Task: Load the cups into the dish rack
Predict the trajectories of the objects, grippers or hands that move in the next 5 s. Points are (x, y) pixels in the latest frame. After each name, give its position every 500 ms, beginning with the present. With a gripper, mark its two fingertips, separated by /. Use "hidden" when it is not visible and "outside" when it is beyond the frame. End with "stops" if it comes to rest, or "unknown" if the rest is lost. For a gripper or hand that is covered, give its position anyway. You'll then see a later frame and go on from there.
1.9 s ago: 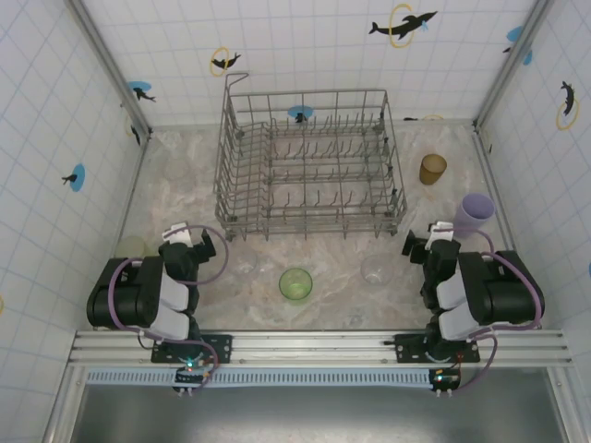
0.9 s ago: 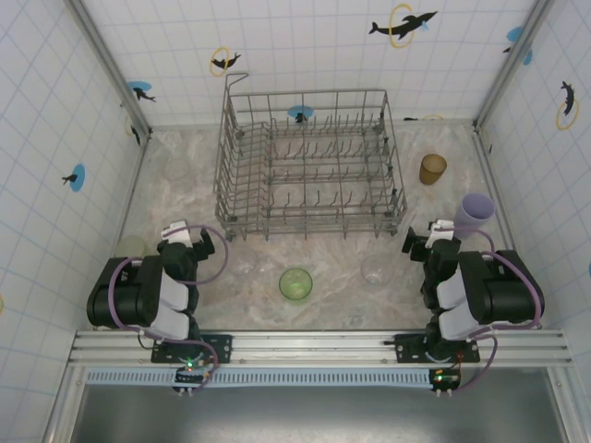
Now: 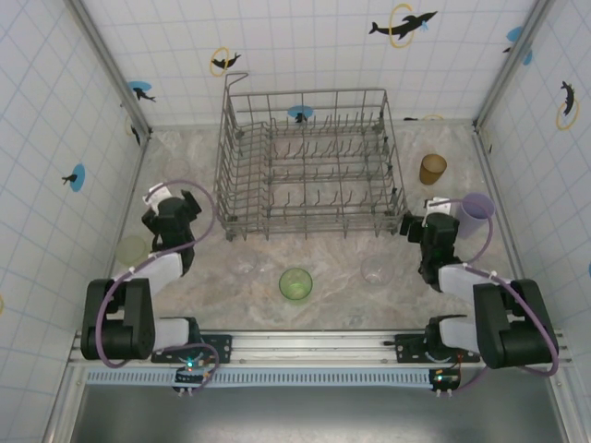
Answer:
amber cup: (432, 169) (432, 169) (432, 169) (432, 169) (432, 169) (432, 163) (435, 157) hidden hidden (356, 138) (342, 131)
robot's left gripper: (153, 209)/(182, 193) (142, 190)/(172, 171) (148, 178)/(180, 163) (154, 185)/(187, 172) (155, 186)/(187, 174) (156, 186)/(188, 174) (155, 185)/(188, 173) (150, 175)/(184, 162) (161, 152)/(191, 137) (204, 141)/(231, 127) (226, 132)/(252, 117)
robot's right gripper: (408, 211)/(442, 215) (416, 192)/(451, 196) (422, 171)/(457, 174) (420, 151)/(447, 154) (415, 161)/(431, 163) (416, 160)/(425, 161) (422, 162)/(423, 162) (437, 124)/(438, 125) (388, 111)/(389, 111) (353, 129)/(354, 129) (341, 131)/(341, 131)

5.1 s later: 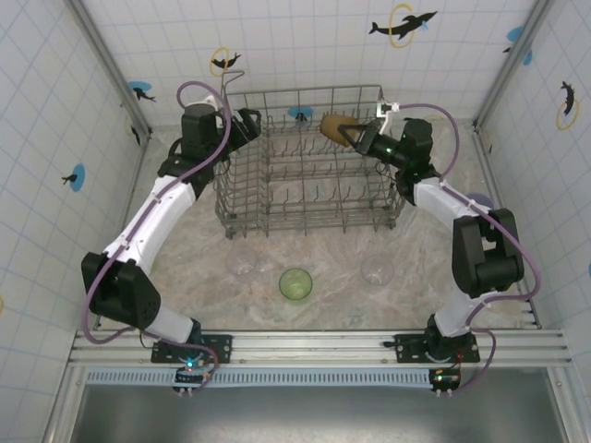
amber cup: (339, 129) (324, 126) (313, 124) (302, 124) (302, 126) (303, 127) (296, 121) (285, 121) (294, 127) (292, 134) (292, 138)
robot's left gripper: (233, 130)/(259, 115) (260, 122)/(281, 105) (280, 123)/(296, 103) (290, 127)/(303, 107) (294, 125)/(299, 115) (294, 124)/(301, 113) (284, 116)/(295, 107) (269, 114)/(285, 107) (282, 119)/(300, 117) (279, 126)/(297, 126) (281, 129)/(298, 131)
robot's right gripper: (340, 127)/(340, 127) (328, 123)/(328, 123) (316, 125)/(316, 125) (308, 122)/(308, 122) (306, 123)/(306, 124) (313, 133)/(316, 134) (326, 148)/(338, 147) (344, 165)/(366, 161) (355, 179)/(381, 176) stops

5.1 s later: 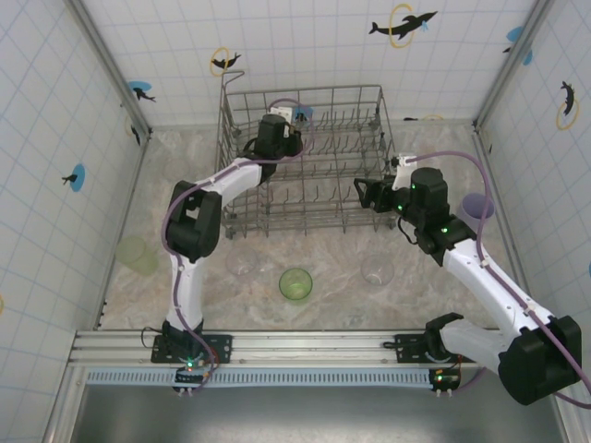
green translucent cup: (295, 283) (295, 283) (295, 283) (295, 283) (295, 283) (295, 283) (295, 283) (295, 283) (296, 284) (301, 283) (309, 274)
robot's left gripper: (282, 132)/(299, 134) (284, 134)/(301, 137) (278, 140)/(306, 146) (268, 120)/(299, 124) (254, 119)/(287, 121) (245, 132)/(278, 133) (236, 140)/(271, 141) (236, 144)/(270, 145) stops
robot's right gripper: (355, 181)/(383, 178) (353, 182)/(380, 179) (350, 184)/(379, 180) (349, 184)/(378, 181) (353, 191)/(383, 189) (337, 209)/(366, 202) (306, 253)/(333, 236) (303, 268)/(326, 253) (303, 274)/(321, 262) (307, 277)/(313, 273) (317, 268)/(318, 267)

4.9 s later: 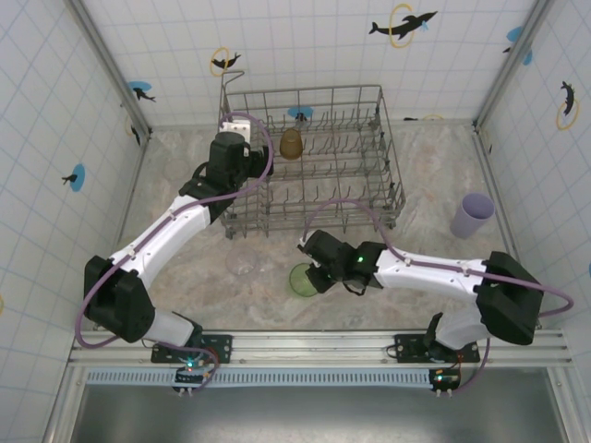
green translucent cup: (305, 280) (327, 254) (350, 226) (368, 195) (364, 171) (352, 154) (338, 140) (332, 131) (322, 125) (315, 128) (315, 127)
robot's left gripper: (236, 147)/(270, 148) (237, 148)/(271, 149) (237, 144)/(272, 146) (237, 140)/(272, 141) (246, 131)/(280, 132) (277, 132)/(306, 126) (299, 130)/(319, 115) (306, 132)/(318, 114) (311, 132)/(320, 113) (311, 127)/(315, 113) (308, 123)/(314, 110)
robot's right gripper: (313, 272)/(314, 271) (334, 249)/(336, 248) (361, 222)/(363, 221) (383, 190)/(385, 189) (381, 160)/(383, 159) (363, 157)/(364, 157) (348, 139)/(348, 139) (343, 132)/(343, 133) (328, 125)/(329, 125) (322, 130)/(323, 130) (333, 127)/(336, 130)

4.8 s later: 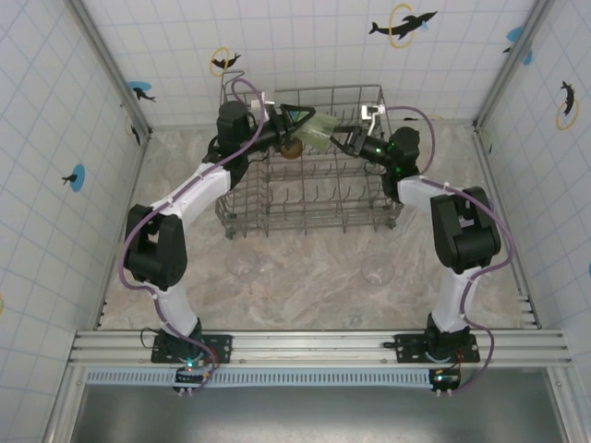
green translucent cup: (315, 128) (315, 124) (315, 120) (318, 122) (321, 129) (321, 135) (321, 141) (321, 146) stops
robot's left gripper: (310, 127)/(315, 113) (302, 105)/(313, 95) (291, 105)/(308, 98) (308, 109)/(329, 107) (308, 116)/(330, 118) (310, 120)/(332, 123) (312, 128)/(333, 131) (314, 130)/(334, 135) (308, 128)/(336, 134) (304, 104)/(335, 110) (294, 105)/(328, 110)
robot's right gripper: (325, 128)/(326, 130) (343, 124)/(351, 126) (361, 148)/(385, 148) (379, 180)/(411, 178) (382, 192)/(415, 190) (383, 191)/(415, 190) (382, 192)/(414, 190) (381, 192)/(413, 191) (379, 192)/(411, 191) (380, 192)/(411, 192) (386, 189)/(418, 193)

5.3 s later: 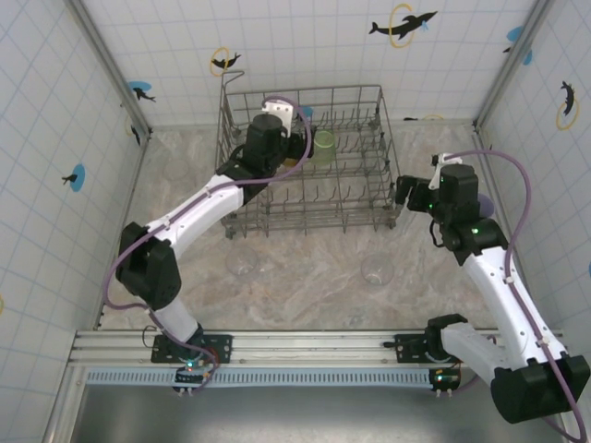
lavender cup: (472, 215) (472, 215) (472, 215) (472, 215) (472, 215) (472, 215) (469, 200) (464, 182) (436, 160) (407, 138) (376, 145)
robot's left gripper: (281, 123)/(315, 128) (264, 144)/(298, 148) (262, 159)/(294, 163) (260, 162)/(293, 165) (260, 167)/(292, 169) (260, 168)/(292, 170) (259, 169)/(292, 171) (257, 169)/(290, 171) (260, 164)/(293, 165) (265, 162)/(295, 158) (271, 160)/(293, 149)
robot's right gripper: (399, 179)/(434, 185) (412, 178)/(449, 186) (438, 182)/(474, 193) (445, 189)/(478, 199) (447, 196)/(470, 203) (449, 205)/(460, 208) (453, 203)/(454, 203) (451, 181)/(452, 182) (418, 153)/(419, 154) (397, 140)/(398, 140) (367, 148)/(367, 148)

